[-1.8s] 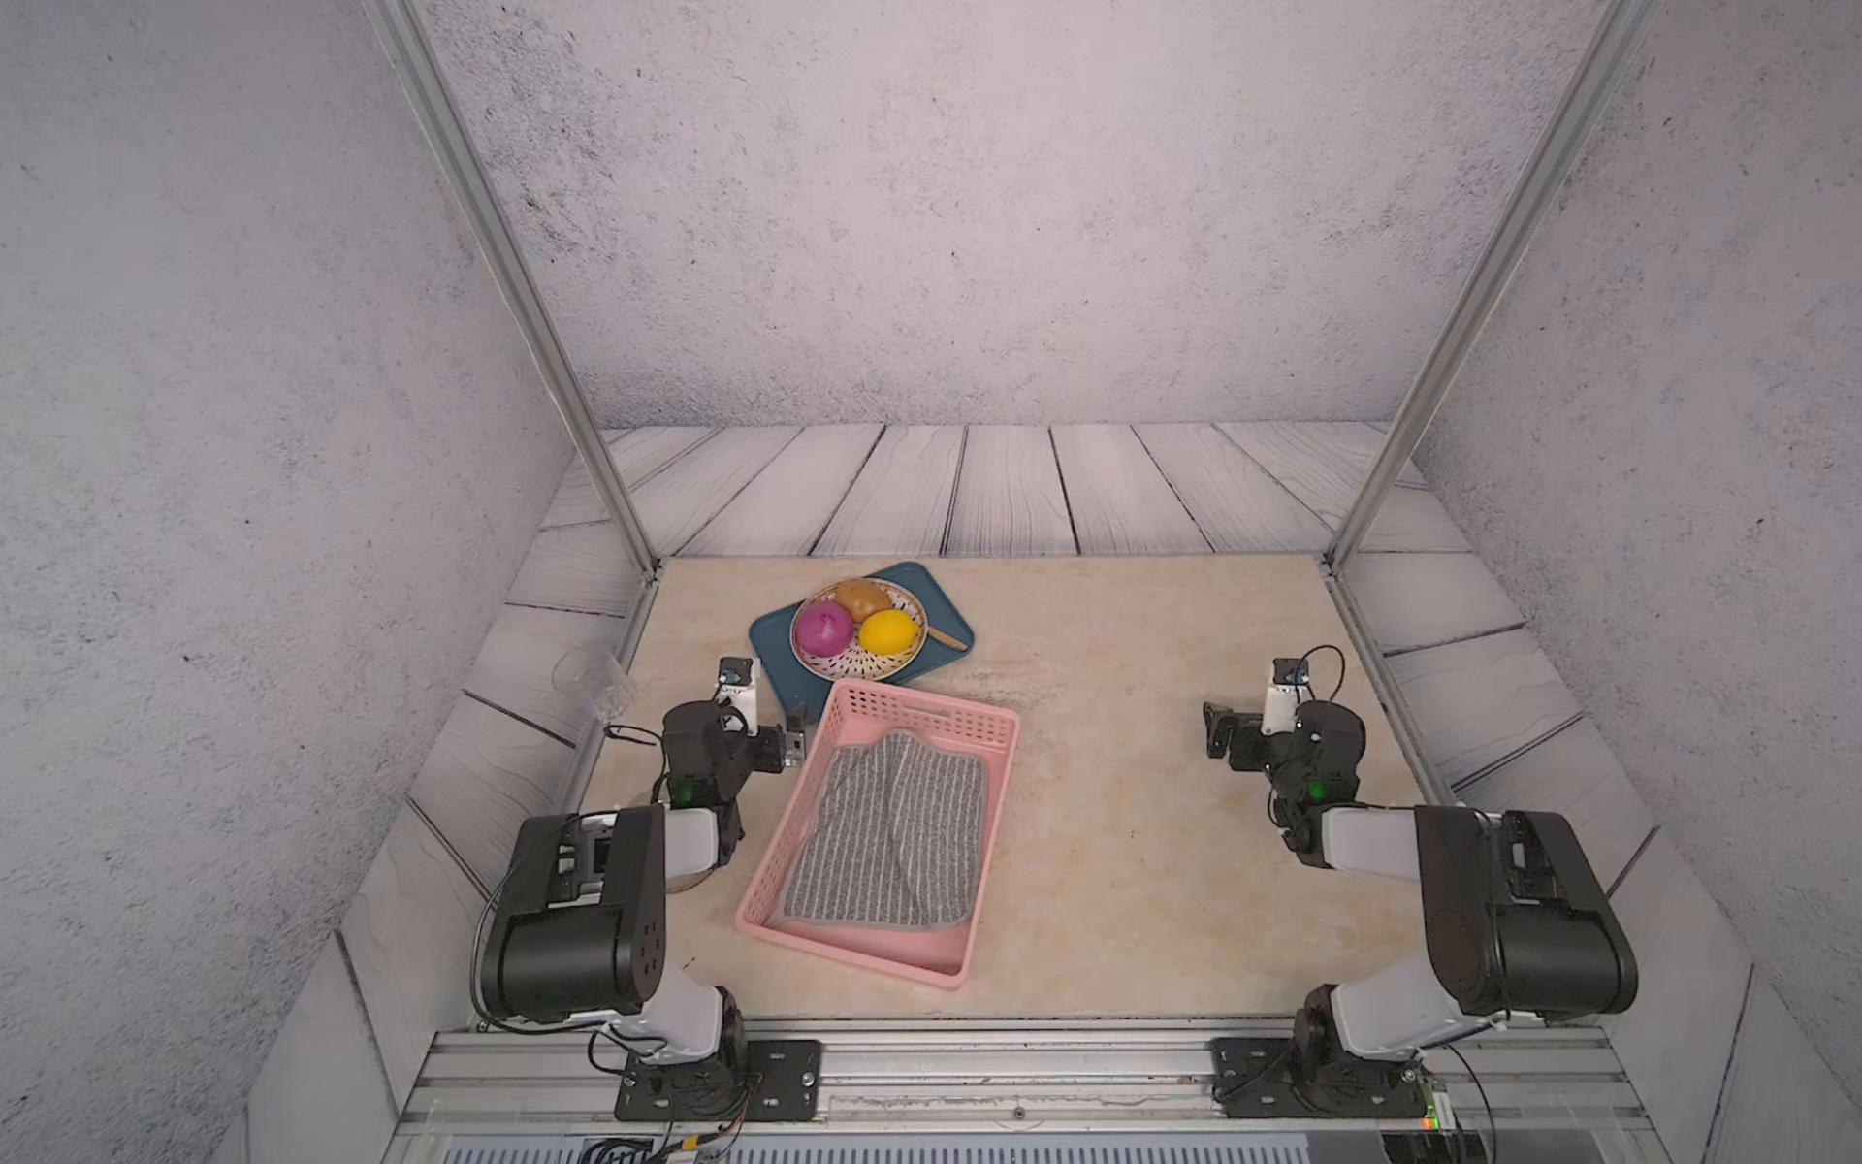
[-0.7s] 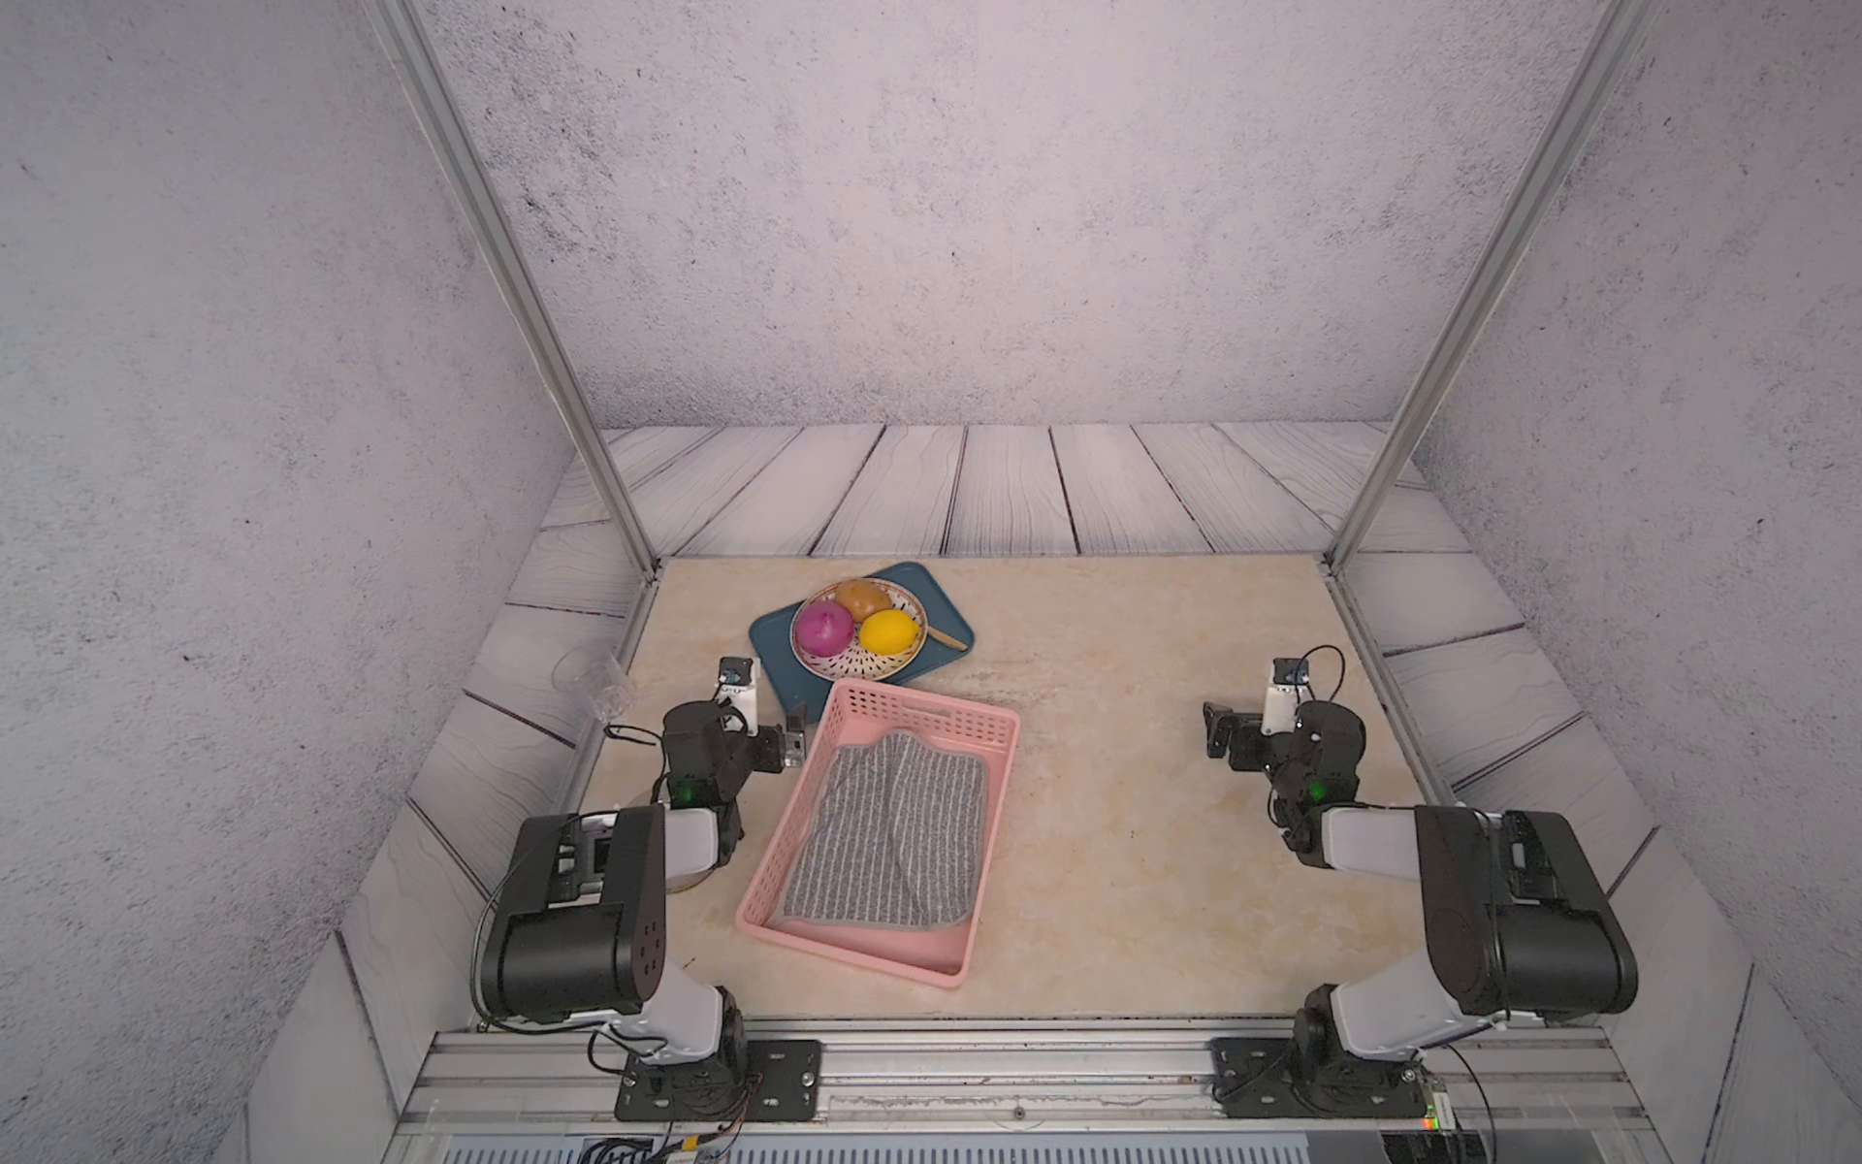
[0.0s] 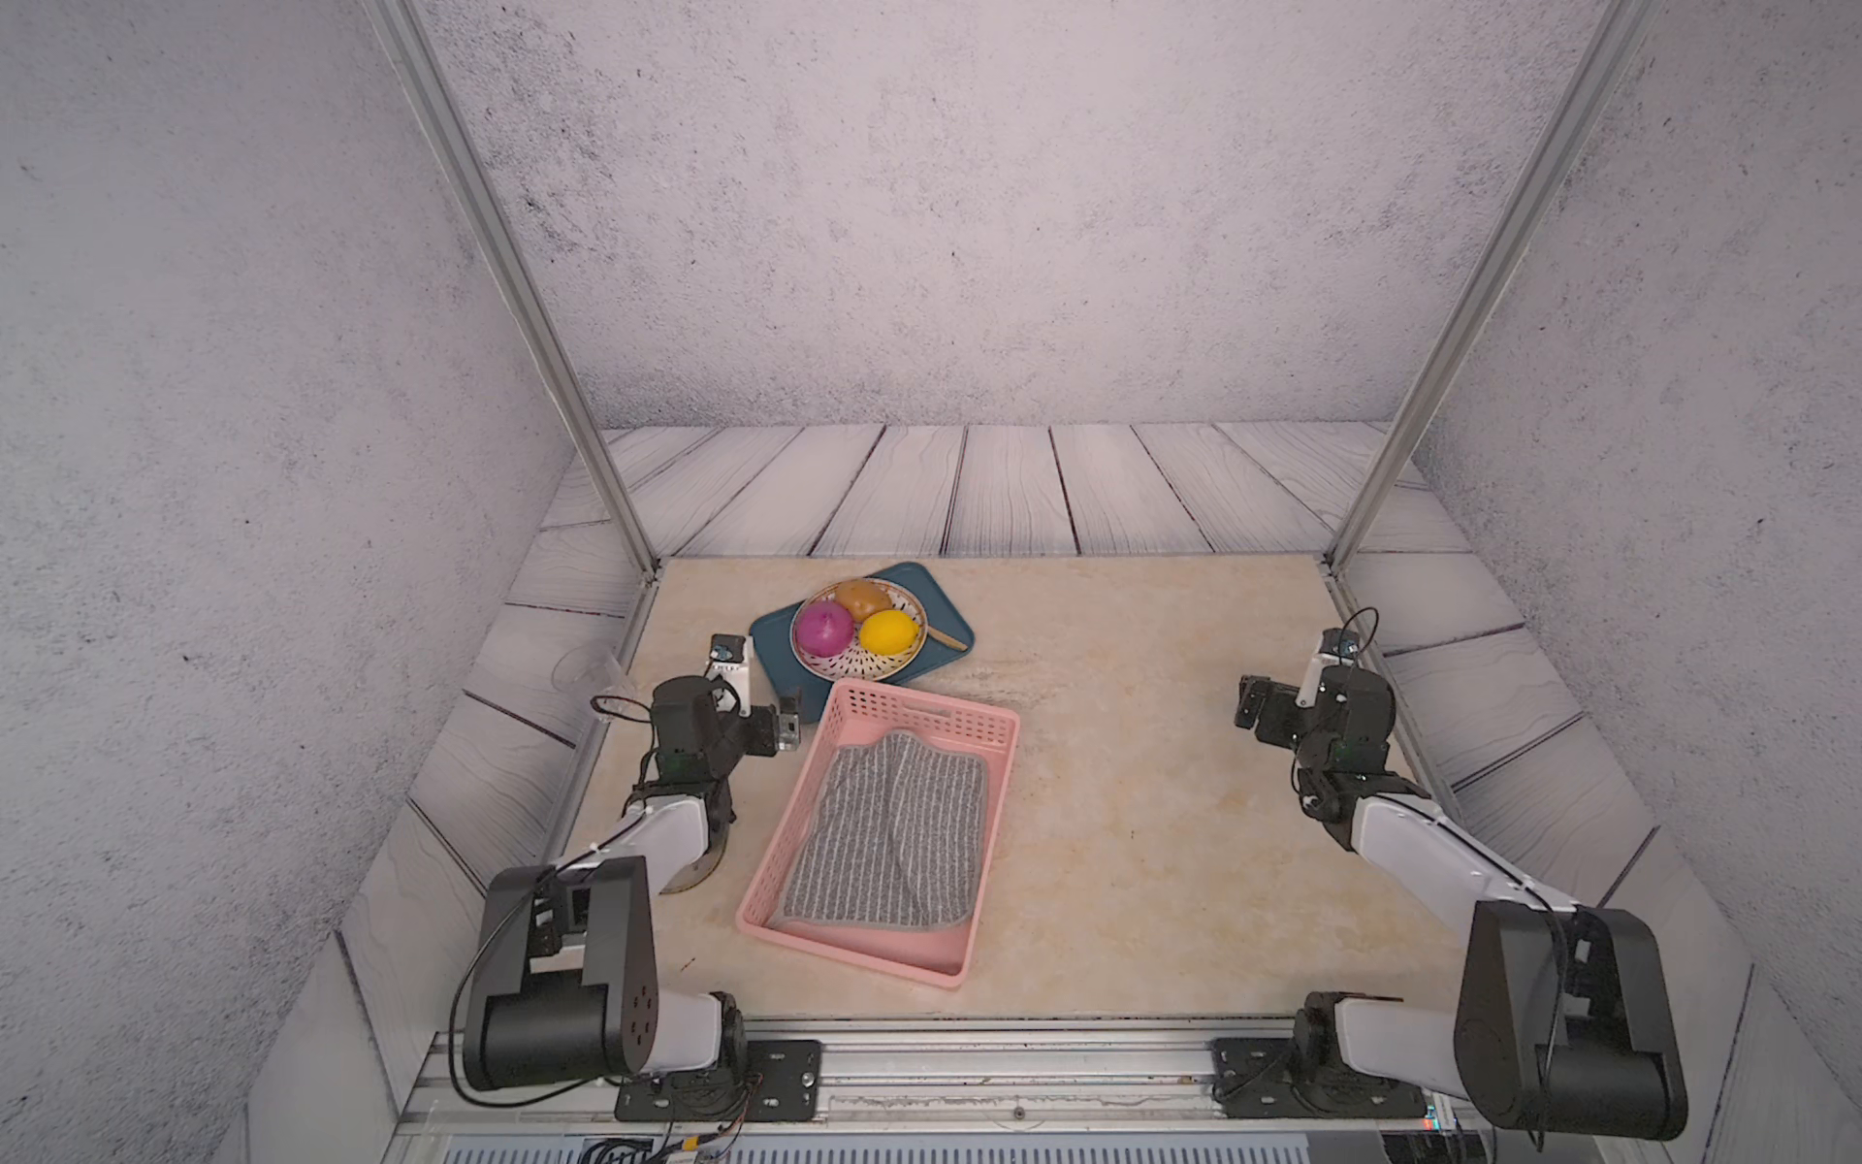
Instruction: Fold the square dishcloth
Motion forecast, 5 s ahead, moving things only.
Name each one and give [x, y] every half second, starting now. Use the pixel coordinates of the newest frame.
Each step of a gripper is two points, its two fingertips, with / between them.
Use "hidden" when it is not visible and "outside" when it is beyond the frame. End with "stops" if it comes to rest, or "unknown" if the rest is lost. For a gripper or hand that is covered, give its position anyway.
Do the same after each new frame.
grey striped dishcloth: [887, 835] [887, 835] [887, 835] [887, 835] [887, 835] [887, 834] [887, 832] [887, 830] [893, 796] [934, 739] [1033, 719]
robot's left gripper: [730, 688]/[797, 692] [736, 678]/[811, 675] [803, 758]/[876, 764] [809, 816]/[882, 824] [820, 845]/[892, 856] [824, 841]/[896, 849] [851, 806]/[922, 812] [884, 823]/[903, 824] [884, 781]/[886, 781] [927, 672]/[929, 672] [1058, 673]/[1060, 674]
robot's right gripper: [1251, 682]/[1324, 701] [1280, 682]/[1353, 717] [1287, 695]/[1362, 731] [1290, 698]/[1365, 735] [1295, 700]/[1370, 738] [1300, 697]/[1376, 736] [1301, 697]/[1377, 736] [1302, 696]/[1378, 736] [1308, 695]/[1384, 736] [1315, 694]/[1390, 738] [1335, 707]/[1410, 757]

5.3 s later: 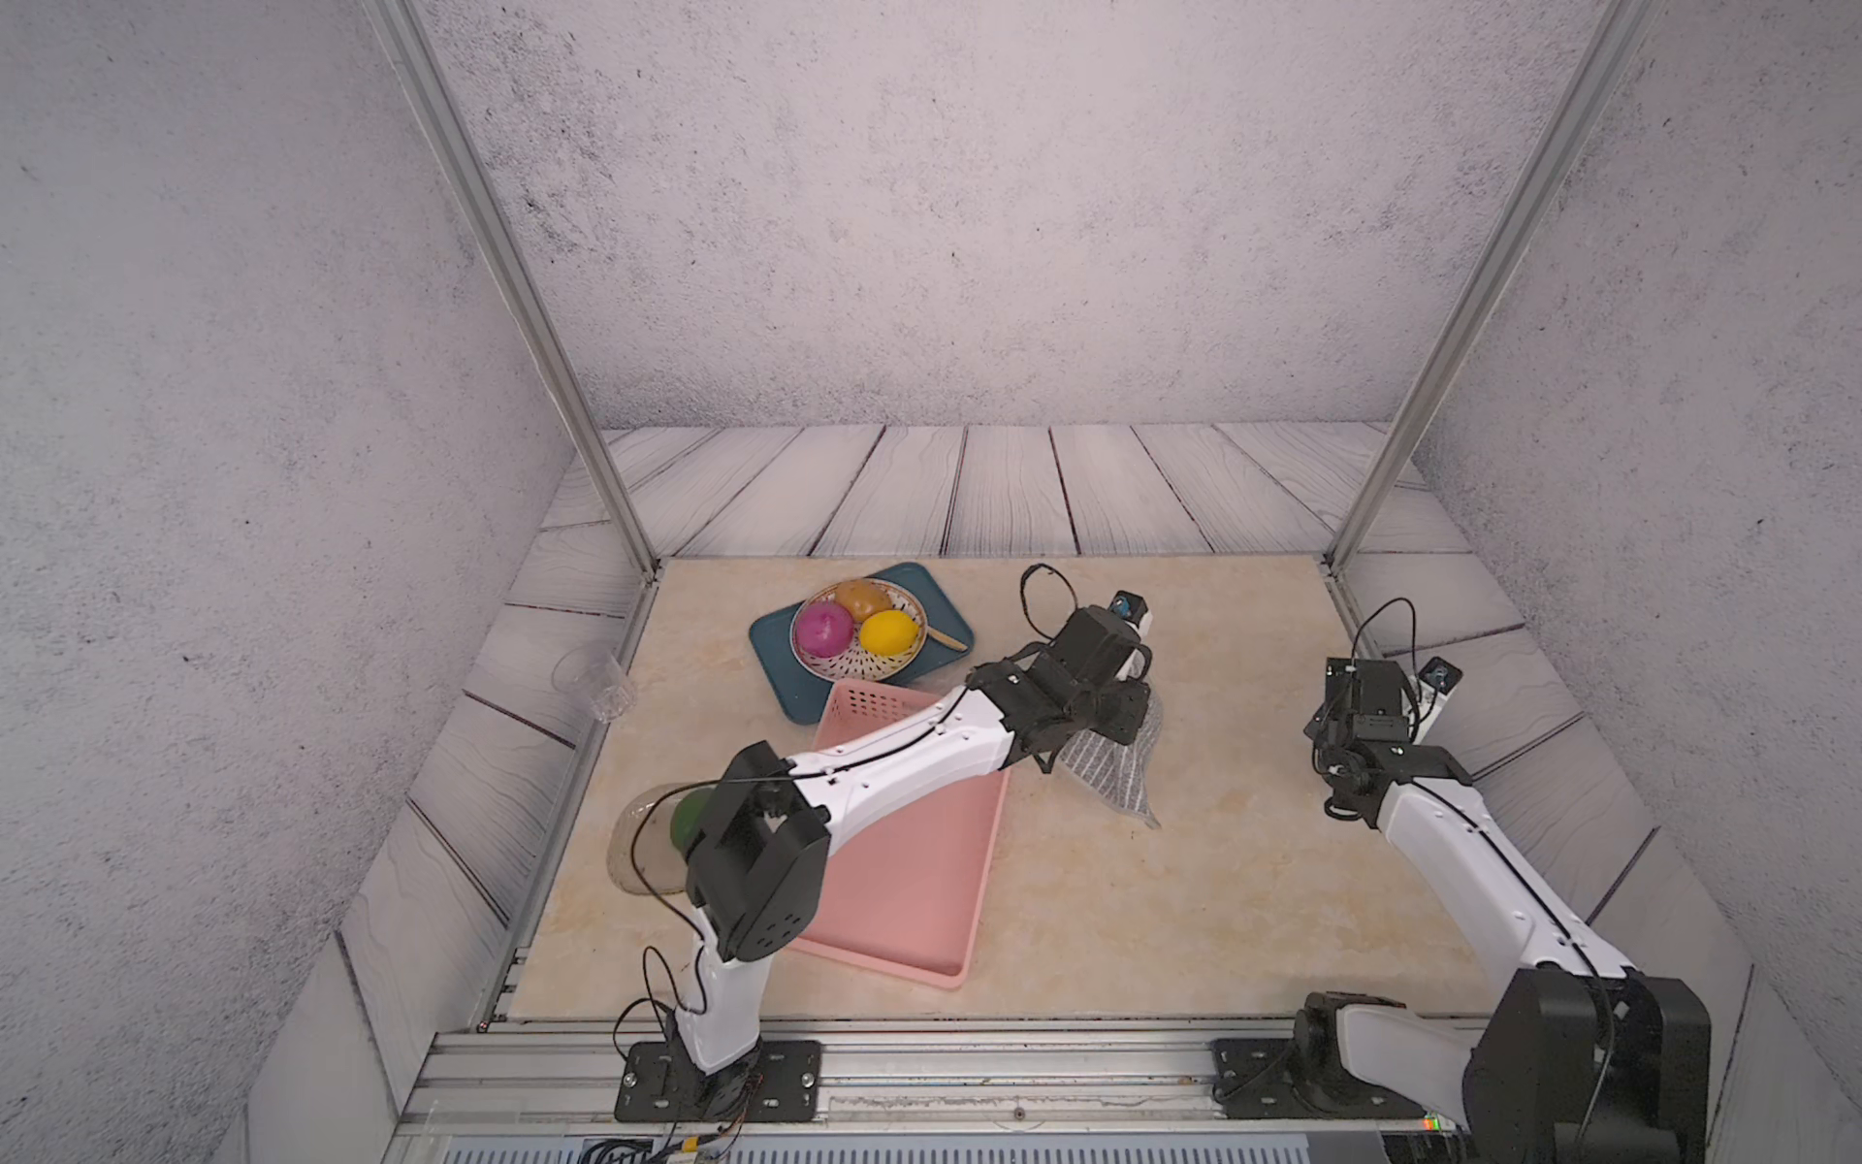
grey striped dishcloth: [1103, 742] [1149, 760] [1146, 754] [1143, 749] [1140, 745] [1140, 745] [1135, 745] [1135, 745] [1139, 724] [1145, 670] [1143, 627]
robot's left gripper: [1130, 691]/[1132, 692] [1149, 724]/[1172, 733] [1111, 698]/[1158, 720] [1069, 706]/[1106, 723] [1019, 695]/[1057, 710] [1035, 711]/[1065, 727] [1048, 721]/[1049, 722] [1045, 719]/[1046, 720] [1052, 677]/[1053, 677] [1059, 609]/[1060, 610] [1049, 580]/[1050, 580]
robot's right gripper: [1355, 719]/[1430, 772] [1363, 731]/[1438, 786] [1328, 733]/[1401, 782] [1262, 766]/[1314, 803] [1218, 802]/[1265, 833] [1178, 822]/[1223, 847] [1171, 831]/[1212, 854] [1172, 845]/[1186, 854] [1197, 804]/[1198, 804] [1253, 687]/[1254, 687] [1251, 620]/[1252, 620]

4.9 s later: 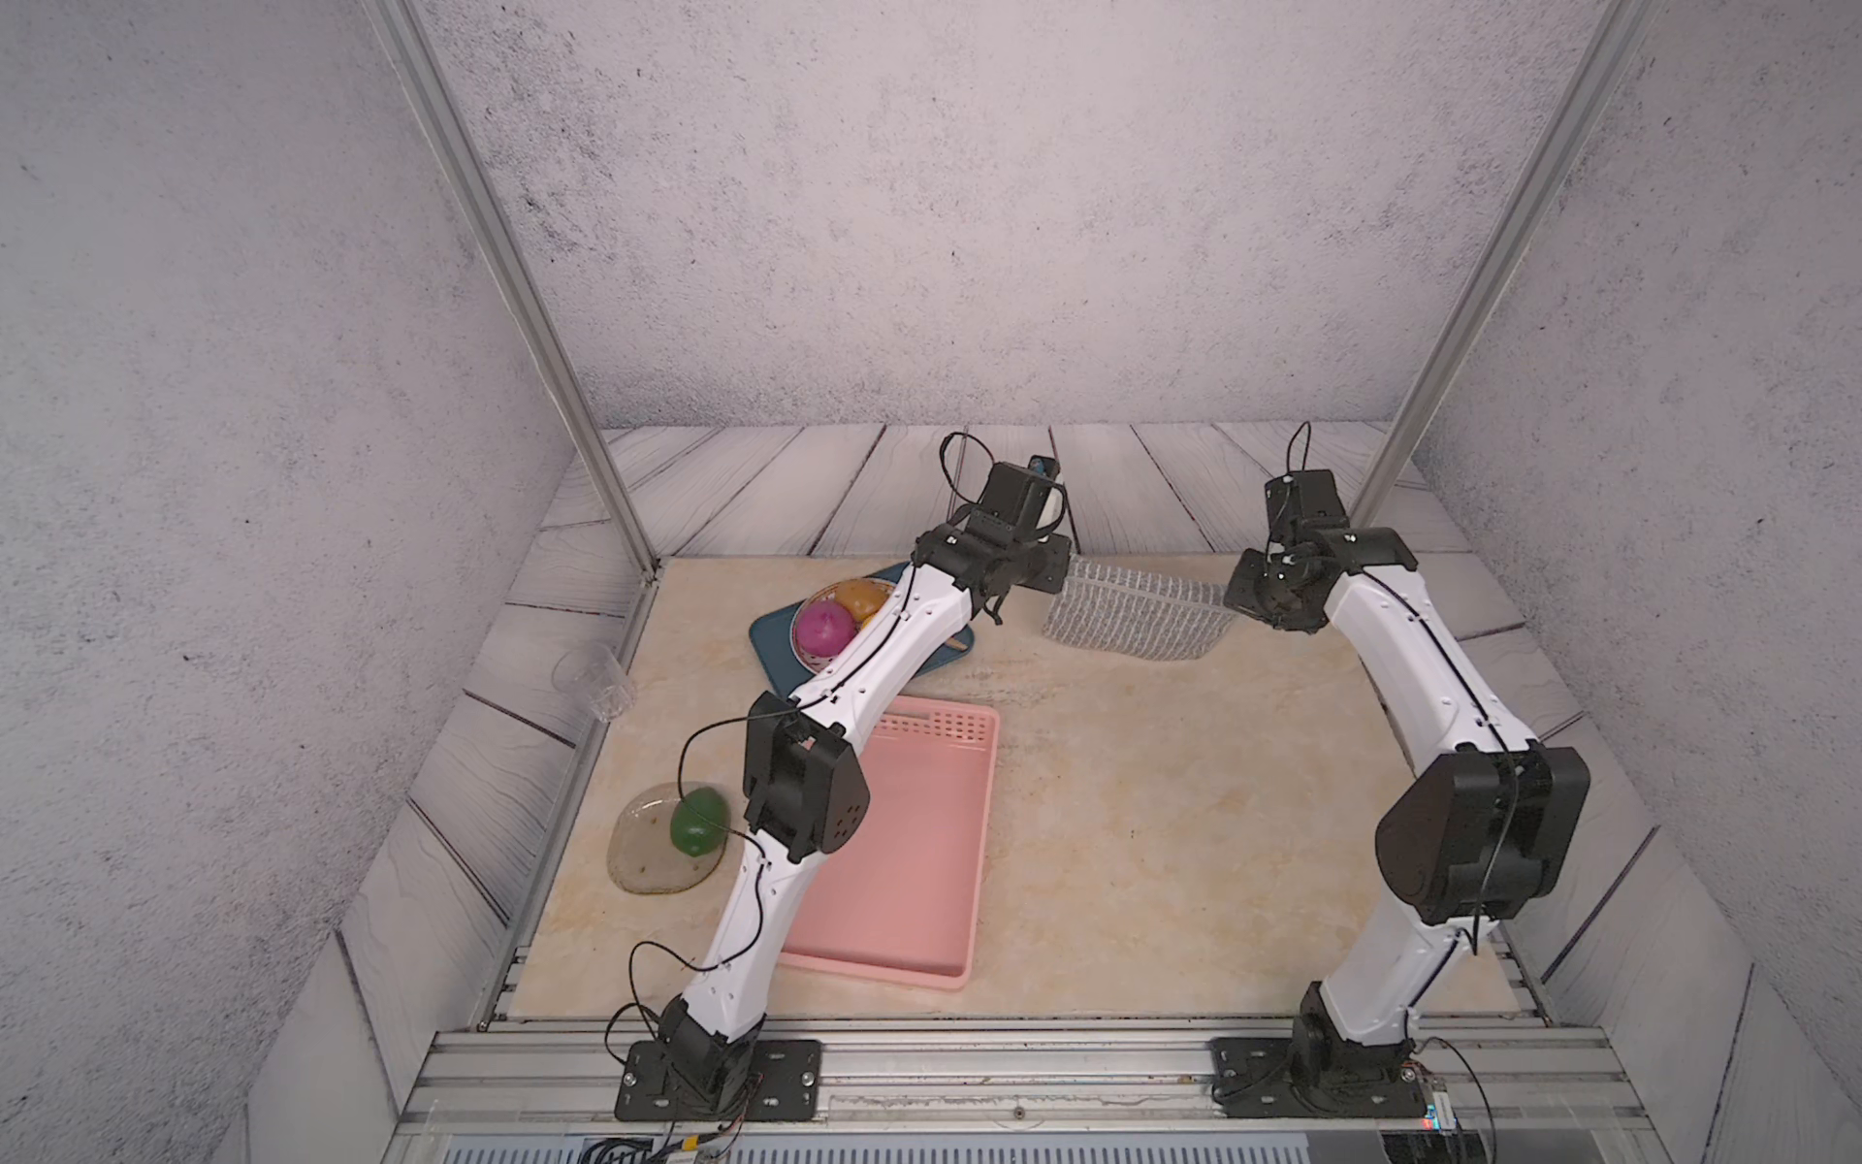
grey striped dishcloth: [1140, 614] [1155, 681] [1170, 748] [1174, 758] [1175, 762] [1175, 762] [1175, 762] [1175, 762] [1175, 762] [1162, 760] [1144, 758]
robot's left gripper: [1052, 557]/[1053, 557] [1058, 715]/[1059, 715] [1049, 769]/[1077, 777] [1047, 727]/[1116, 749] [1081, 671]/[1124, 690] [1069, 668]/[1107, 683] [1078, 670]/[1108, 682] [1085, 677]/[1109, 684] [1086, 681]/[1105, 689] [1094, 691]/[1095, 691] [1058, 695]/[1060, 695]
robot's right gripper: [1253, 604]/[1254, 604] [1260, 741]/[1261, 742] [1279, 799]/[1280, 799] [1274, 758]/[1299, 768] [1257, 686]/[1281, 694] [1271, 681]/[1293, 690] [1268, 680]/[1288, 689] [1267, 678]/[1286, 686] [1264, 678]/[1283, 686] [1256, 685]/[1275, 693] [1235, 693]/[1252, 701]

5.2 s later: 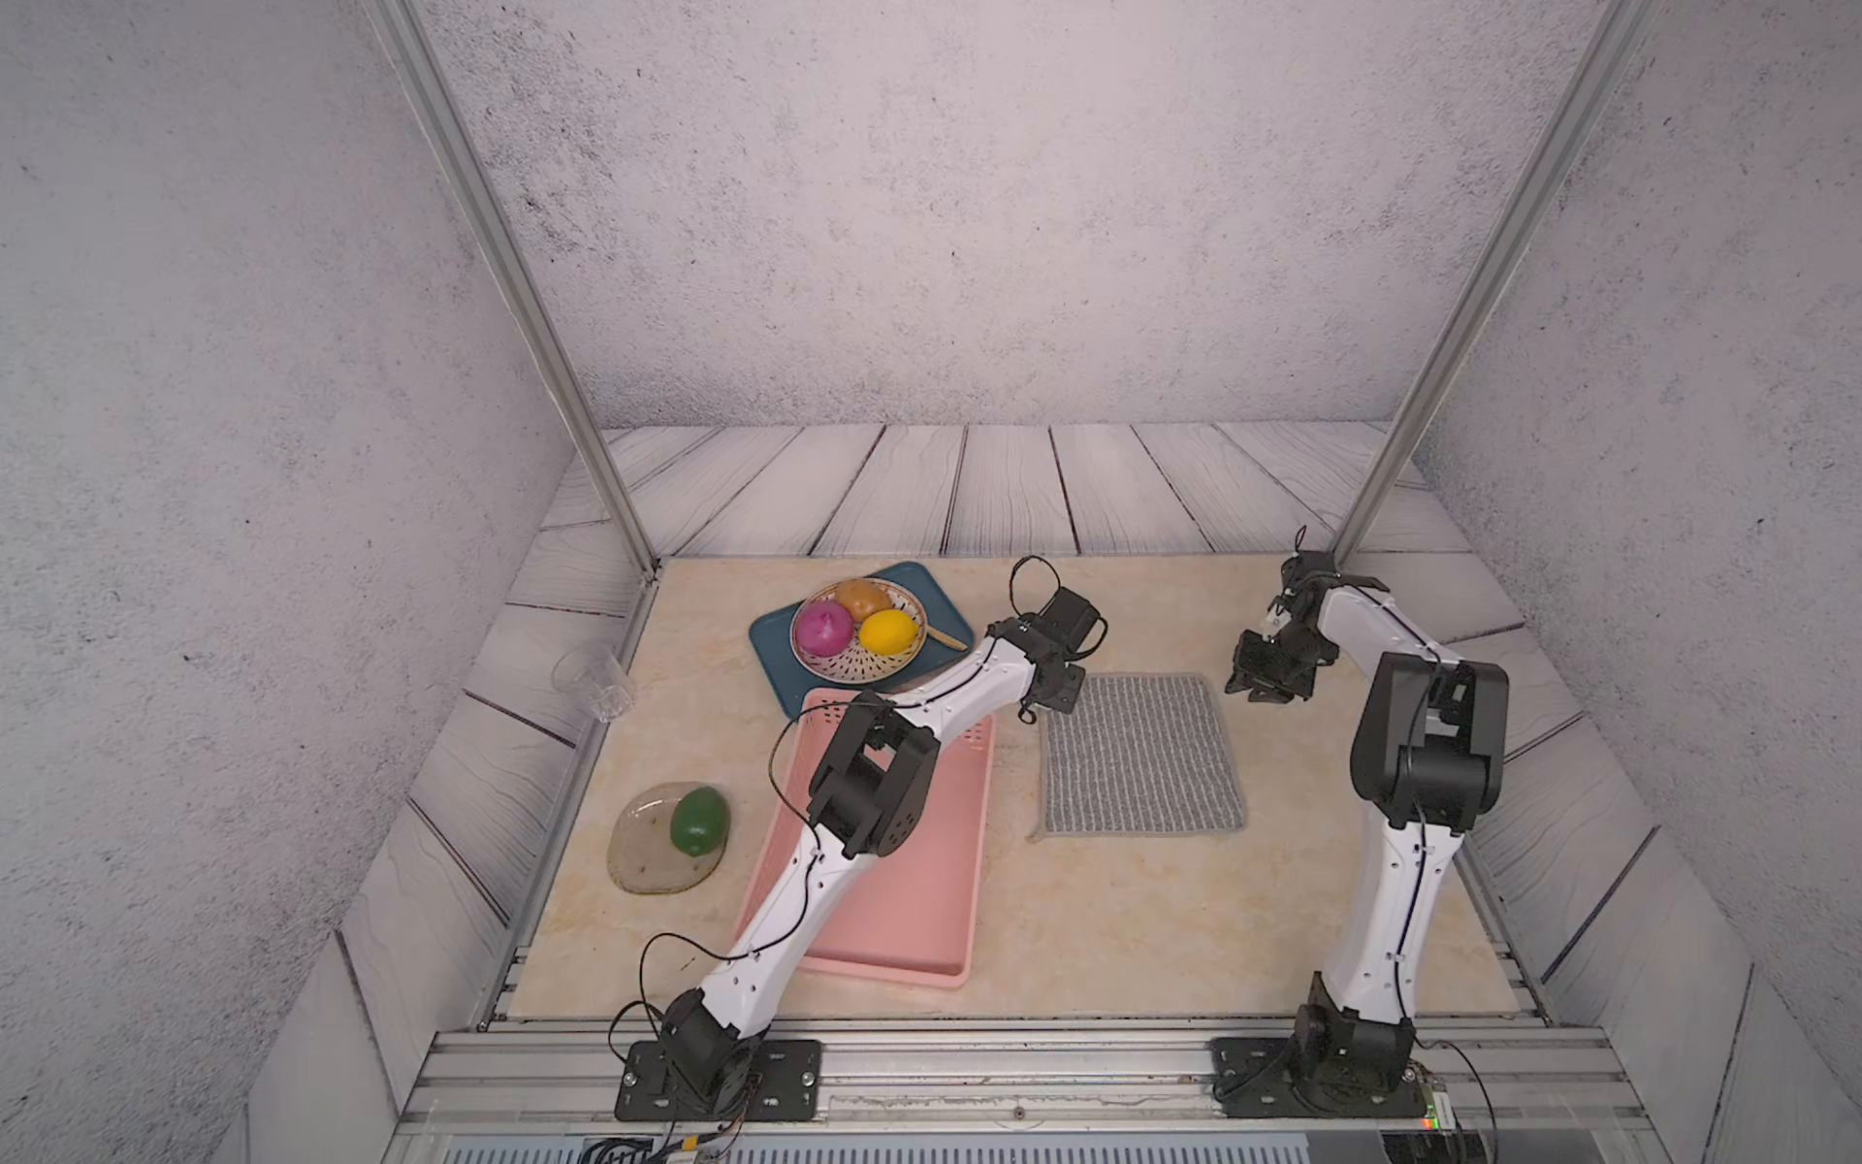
grey striped dishcloth: [1137, 757] [1129, 752] [1120, 748] [1124, 750] [1131, 746] [1135, 723] [1133, 715] [1134, 727] [1133, 740] [1130, 752] [1129, 759]
robot's left gripper: [1047, 690]/[1048, 690] [1042, 671]/[1043, 671] [1045, 676]/[1046, 676] [1044, 679]/[1045, 679] [1055, 676]/[1056, 677] [1057, 647]/[1058, 647] [1060, 642]/[1061, 642] [1057, 673]/[1058, 674] [1057, 705]/[1058, 705] [1055, 719]/[1056, 719] [1053, 725]/[1054, 726]
robot's right gripper: [1228, 689]/[1245, 696] [1194, 666]/[1211, 671] [1184, 669]/[1200, 673] [1193, 679]/[1199, 681] [1203, 673]/[1204, 673] [1211, 637]/[1212, 637] [1221, 635]/[1222, 635] [1225, 670]/[1226, 671] [1228, 701]/[1229, 701] [1227, 718]/[1228, 718] [1225, 728]/[1226, 728]

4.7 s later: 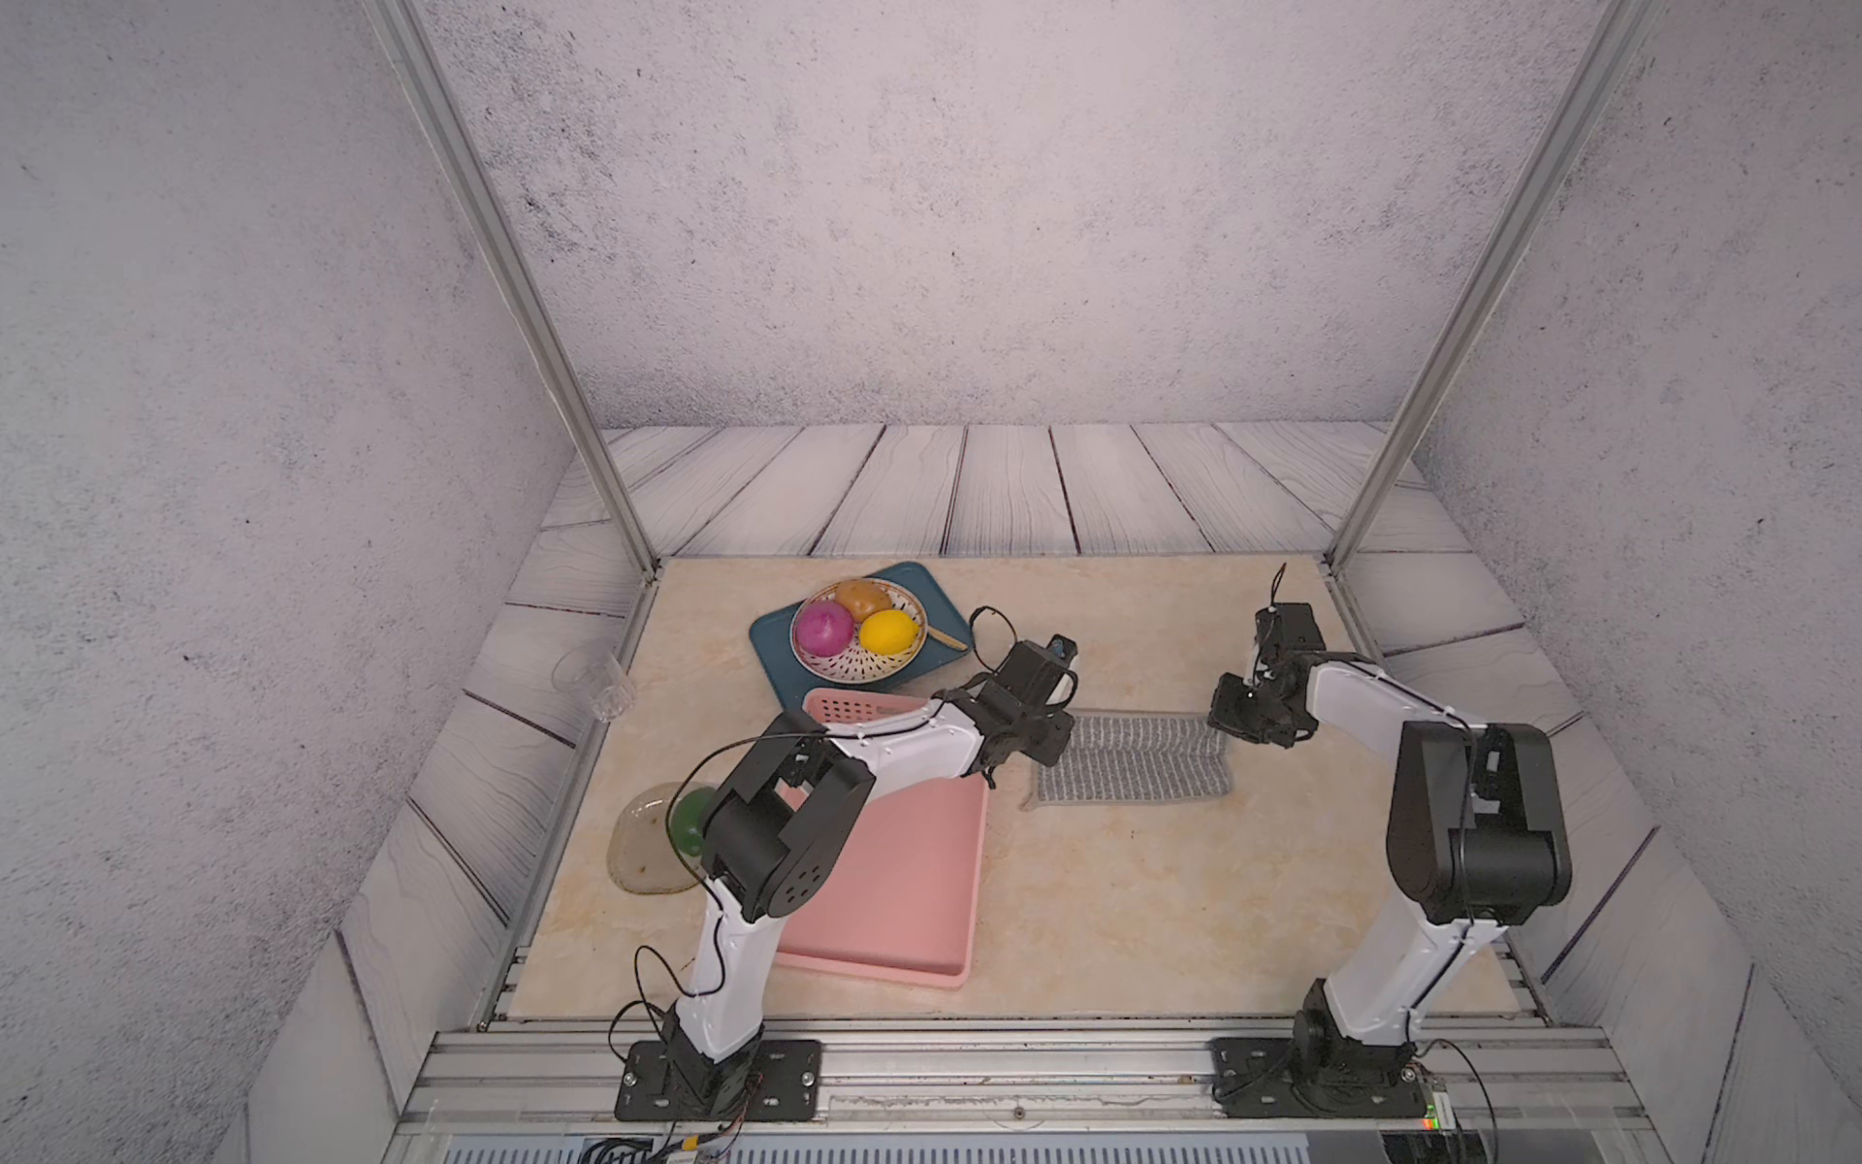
robot's left gripper: [1053, 722]/[1054, 723] [1049, 726]/[1058, 731] [1046, 755]/[1057, 760] [1049, 771]/[1063, 780] [1069, 756]/[1085, 766] [1062, 783]/[1074, 791] [1045, 791]/[1054, 797] [1048, 766]/[1070, 779] [1061, 734]/[1087, 748] [1059, 735]/[1082, 747] [1034, 762]/[1070, 779]
robot's right gripper: [1225, 724]/[1226, 724] [1224, 725]/[1226, 726] [1220, 753]/[1231, 758] [1230, 772]/[1246, 780] [1234, 768]/[1245, 776] [1211, 780]/[1219, 786] [1211, 789]/[1220, 795] [1219, 759]/[1230, 766] [1191, 724]/[1205, 737] [1153, 708]/[1166, 722] [1130, 720]/[1142, 732]

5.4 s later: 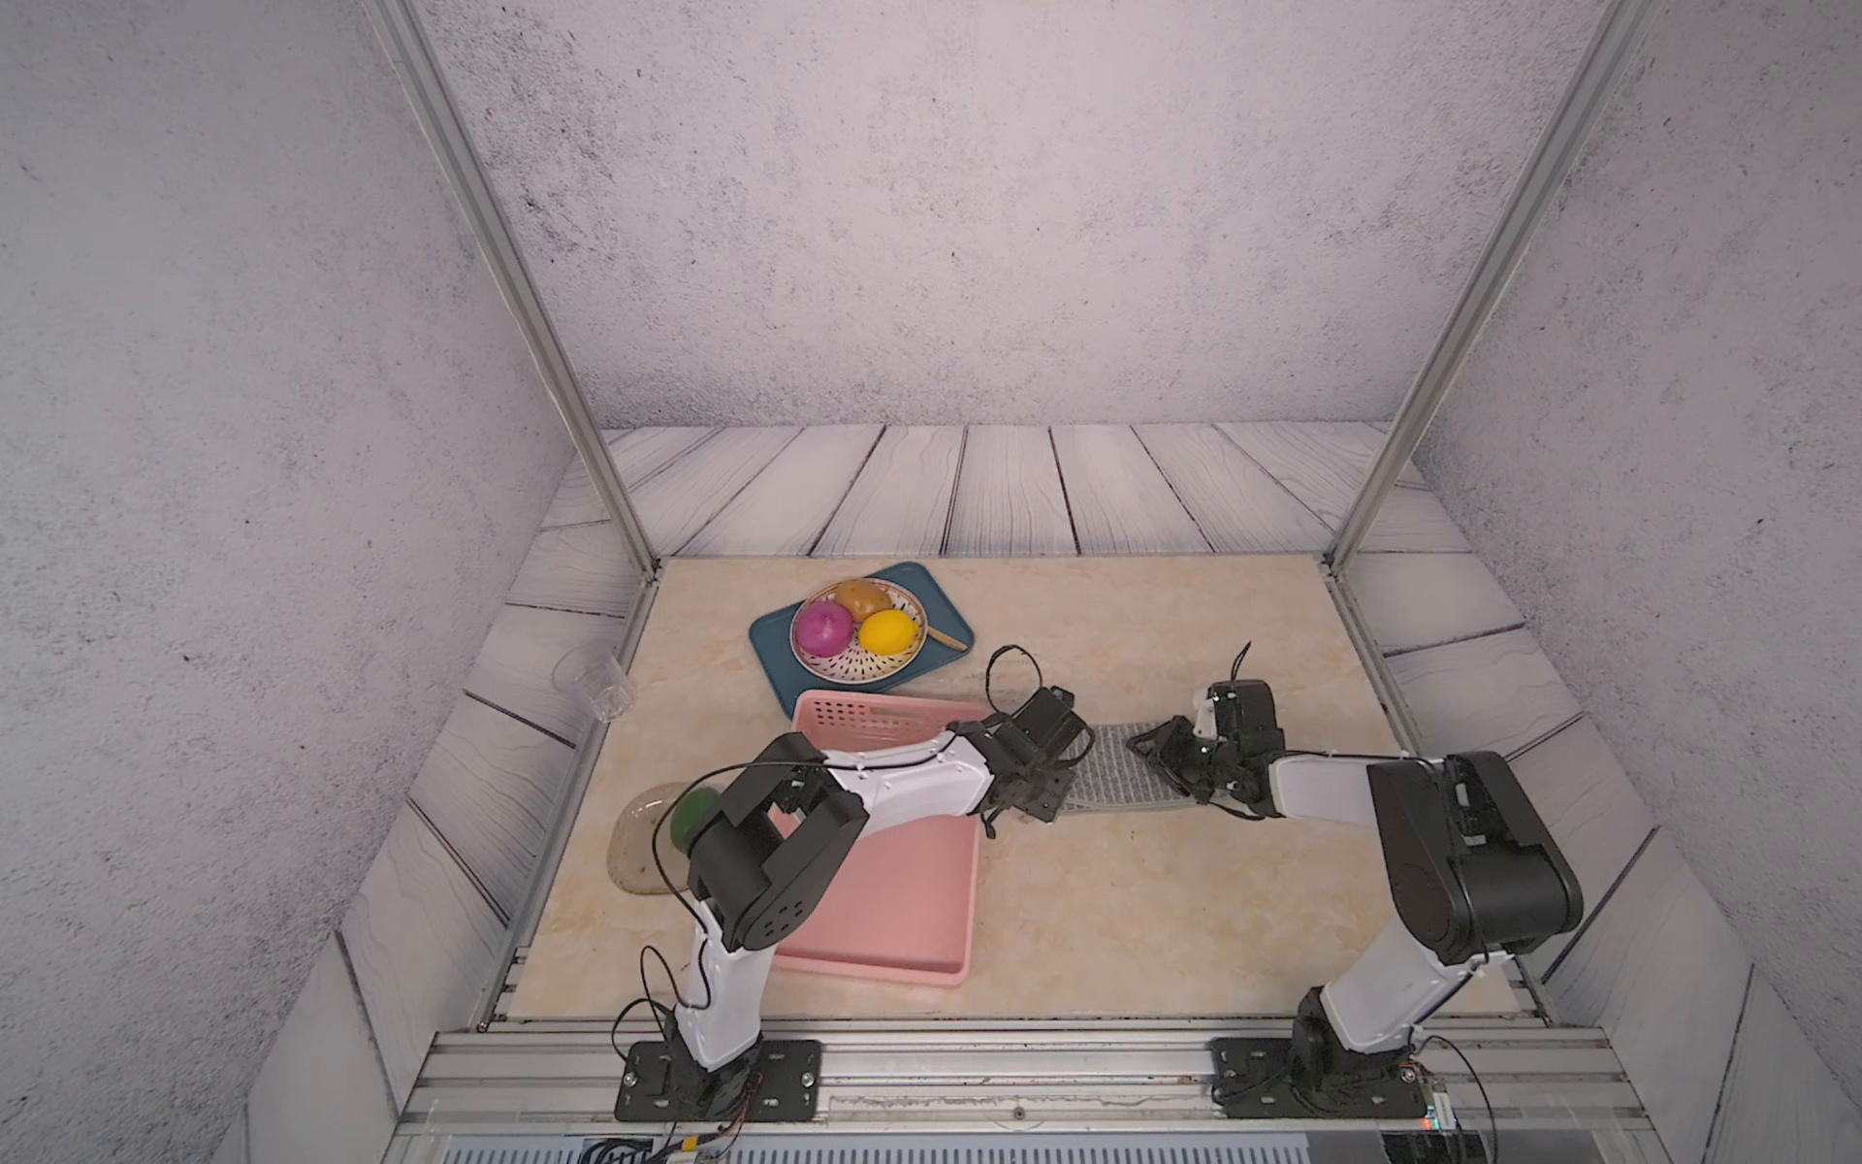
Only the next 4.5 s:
robot's left gripper: [1021, 773]/[1056, 791] [1020, 765]/[1046, 778] [1063, 750]/[1071, 754] [1049, 754]/[1052, 755] [1044, 768]/[1046, 768] [1044, 768]/[1045, 768] [1043, 767]/[1045, 768] [1026, 759]/[1060, 771] [1029, 739]/[1065, 751] [1020, 752]/[1057, 764]
robot's right gripper: [1131, 746]/[1144, 759] [1132, 744]/[1144, 757] [1121, 697]/[1132, 710] [1091, 710]/[1101, 720] [1095, 709]/[1103, 720] [1128, 699]/[1135, 710] [1178, 691]/[1183, 704] [1193, 692]/[1197, 705] [1213, 715]/[1221, 726] [1225, 752]/[1240, 764]

